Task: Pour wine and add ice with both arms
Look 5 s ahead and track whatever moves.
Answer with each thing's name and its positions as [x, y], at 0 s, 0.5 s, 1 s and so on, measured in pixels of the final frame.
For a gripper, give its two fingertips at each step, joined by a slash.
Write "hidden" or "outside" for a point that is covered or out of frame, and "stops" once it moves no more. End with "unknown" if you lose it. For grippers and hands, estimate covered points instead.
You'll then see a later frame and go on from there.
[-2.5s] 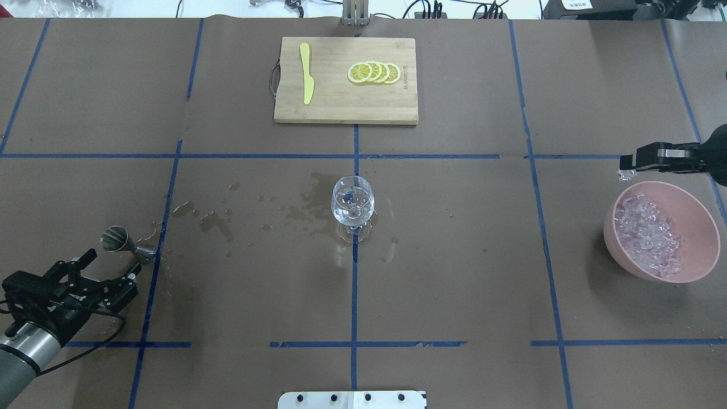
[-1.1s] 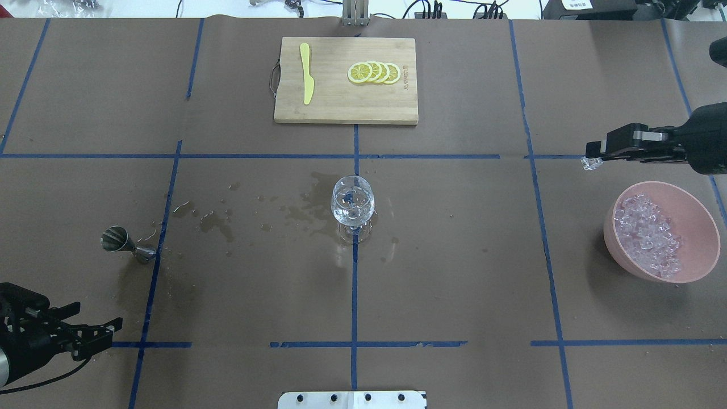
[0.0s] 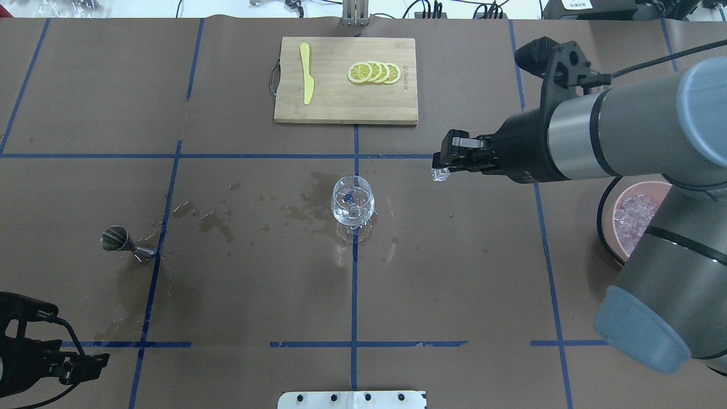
clear ice cube: [440, 174] [403, 180] [372, 176] [357, 178] [350, 179] [350, 181] [352, 192] [353, 200] stops
robot's left gripper: [62, 347]/[105, 360] [51, 346]/[96, 359] [34, 320]/[79, 337] [22, 307]/[69, 327] [5, 291]/[54, 312] outside/[39, 281] outside/[17, 233] outside/[4, 211] outside outside outside
robot's right gripper: [432, 164]/[442, 166] [397, 171]/[407, 173] [365, 166]/[375, 168] [351, 170]/[361, 172] [341, 170]/[352, 172] [342, 170]/[352, 172] [344, 172]/[357, 175] [333, 169]/[369, 176] [344, 157]/[395, 168] [429, 116]/[482, 125] [522, 116]/[577, 112]

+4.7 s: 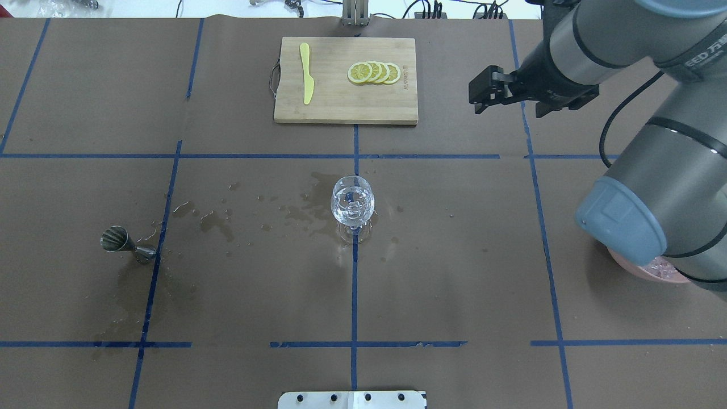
robot's right gripper: [476, 112]/[531, 115] [578, 113]/[632, 105] [707, 121]/outside outside outside outside outside outside stops

